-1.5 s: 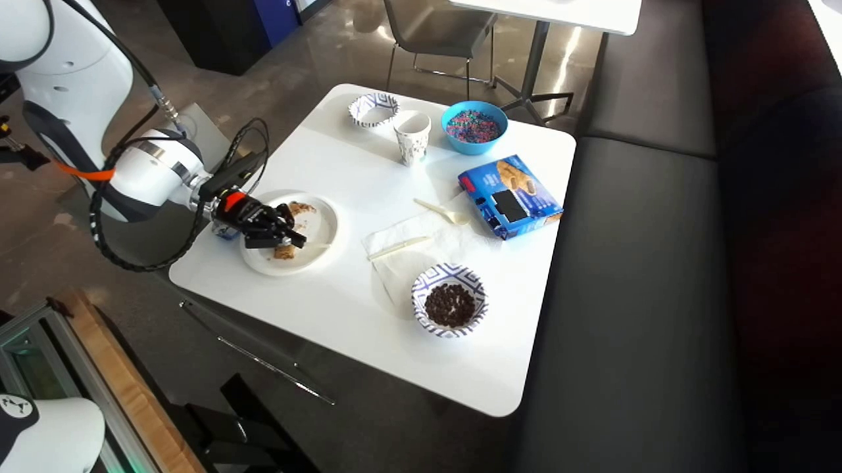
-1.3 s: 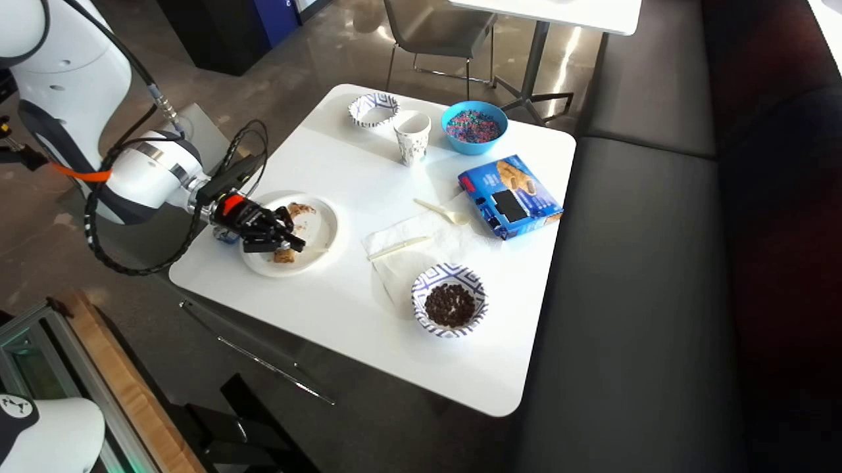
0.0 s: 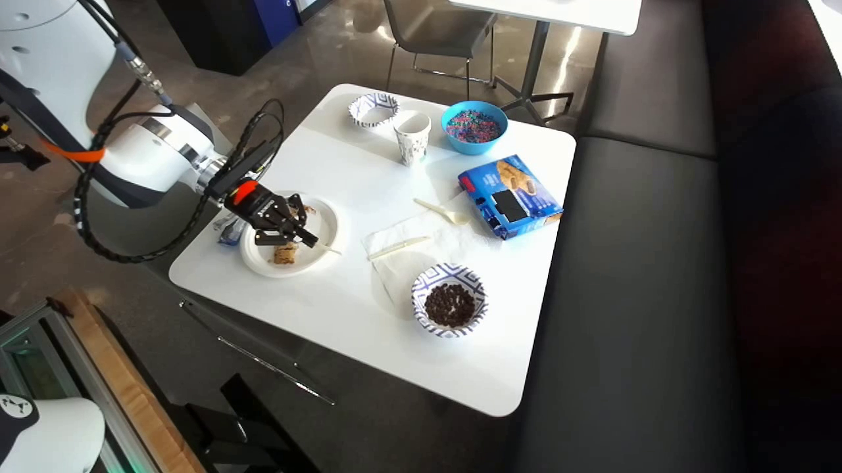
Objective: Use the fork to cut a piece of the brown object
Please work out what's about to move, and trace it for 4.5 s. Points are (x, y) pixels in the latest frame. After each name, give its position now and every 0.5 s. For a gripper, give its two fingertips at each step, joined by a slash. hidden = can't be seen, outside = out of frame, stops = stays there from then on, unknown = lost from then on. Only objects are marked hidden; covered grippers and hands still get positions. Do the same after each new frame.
cream plastic fork: (317, 244) (317, 242) (324, 240) (330, 238) (329, 234) stops
gripper: (317, 240)/(316, 242) (317, 238)/(315, 240) (330, 238)/(329, 240) (331, 233)/(330, 235) (332, 228)/(331, 230) (330, 222)/(326, 230) (322, 213)/(308, 238) (308, 213)/(289, 248) (302, 195)/(288, 238) (300, 187)/(287, 231)

